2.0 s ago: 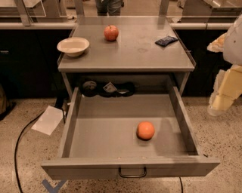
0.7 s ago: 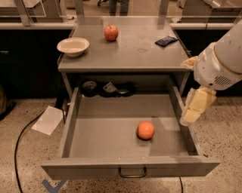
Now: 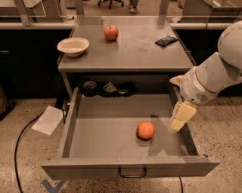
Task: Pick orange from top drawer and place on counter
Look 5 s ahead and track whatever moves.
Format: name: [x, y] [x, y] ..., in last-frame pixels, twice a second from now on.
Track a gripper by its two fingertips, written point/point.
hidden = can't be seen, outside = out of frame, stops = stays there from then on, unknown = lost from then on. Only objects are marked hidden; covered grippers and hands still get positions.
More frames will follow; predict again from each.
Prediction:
robot gripper: [171, 80]/[172, 130] [166, 83]/[168, 131] [164, 87]/[166, 132] [157, 97]/[159, 140] [145, 110]/[148, 152] [144, 110]/[147, 151] [143, 109]/[145, 148] [143, 108]/[144, 147] [143, 108]/[144, 147] [141, 118]/[141, 143] [140, 123]/[140, 142]

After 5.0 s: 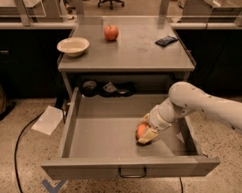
orange: [145, 132] [146, 128] [150, 117] [151, 95] [152, 72] [150, 61] [149, 59] [149, 53] [150, 47] [149, 45] [149, 49]
robot gripper: [140, 123]/[140, 142] [140, 119]/[141, 138] [143, 108]/[145, 127] [143, 85]/[146, 105] [144, 62]/[147, 83] [142, 50]/[144, 72] [141, 49]/[143, 70] [142, 44]/[144, 64] [144, 39]/[144, 57] [144, 37]/[144, 55] [144, 40]/[143, 58]

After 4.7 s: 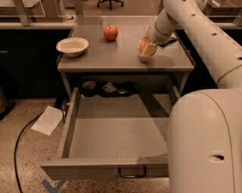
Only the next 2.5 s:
robot gripper: [143, 39]/[143, 56] [144, 41]/[144, 59] [144, 42]/[144, 60] [144, 42]/[144, 60] [146, 37]/[145, 64] [147, 32]/[146, 69]

